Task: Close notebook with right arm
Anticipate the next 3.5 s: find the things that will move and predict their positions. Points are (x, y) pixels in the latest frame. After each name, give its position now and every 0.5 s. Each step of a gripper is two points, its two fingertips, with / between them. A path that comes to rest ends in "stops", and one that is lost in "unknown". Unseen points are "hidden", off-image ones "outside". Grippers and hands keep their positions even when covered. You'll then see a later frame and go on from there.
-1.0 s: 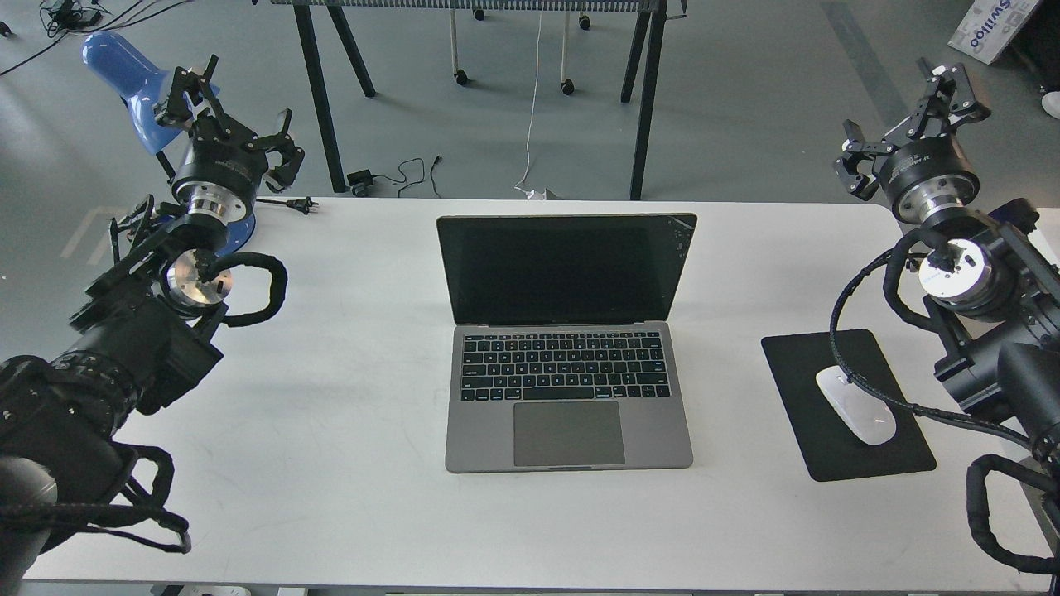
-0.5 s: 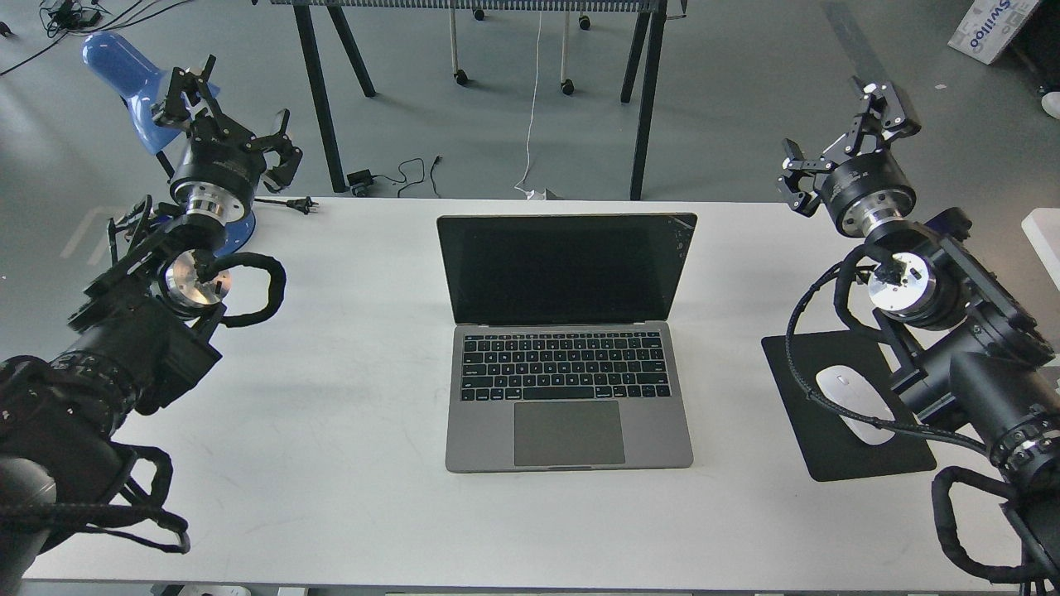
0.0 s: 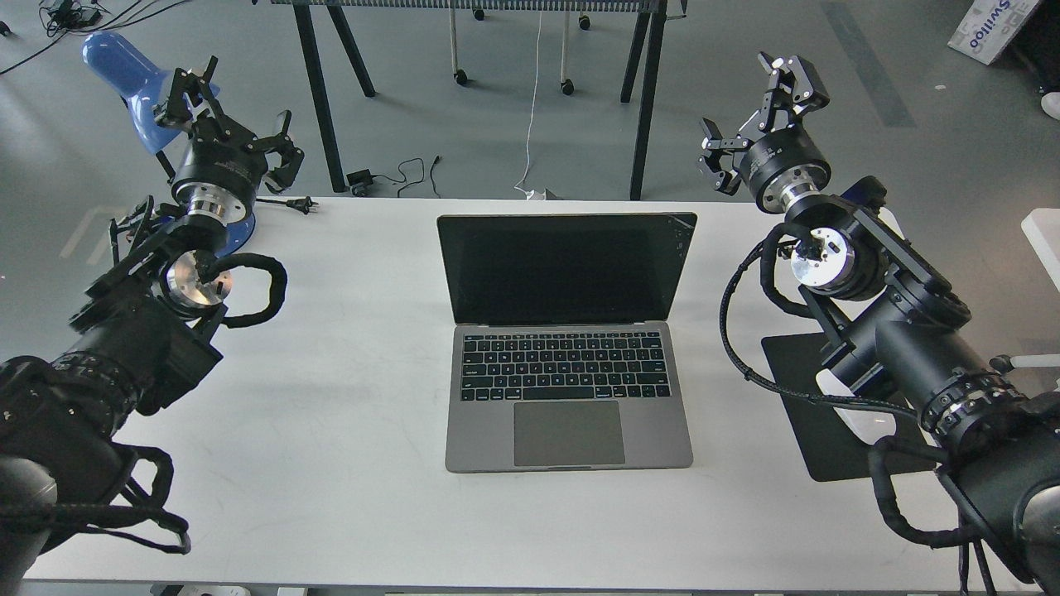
grey laptop: (566, 343) (566, 344) (568, 369) (568, 396) stops
robot's right gripper: (762, 49)/(706, 111) (707, 75)/(660, 139) (694, 120)/(652, 185) (658, 211)/(626, 277) (620, 308)/(610, 370) (623, 348)/(617, 408) (633, 282)/(613, 344) (864, 31)/(786, 97)

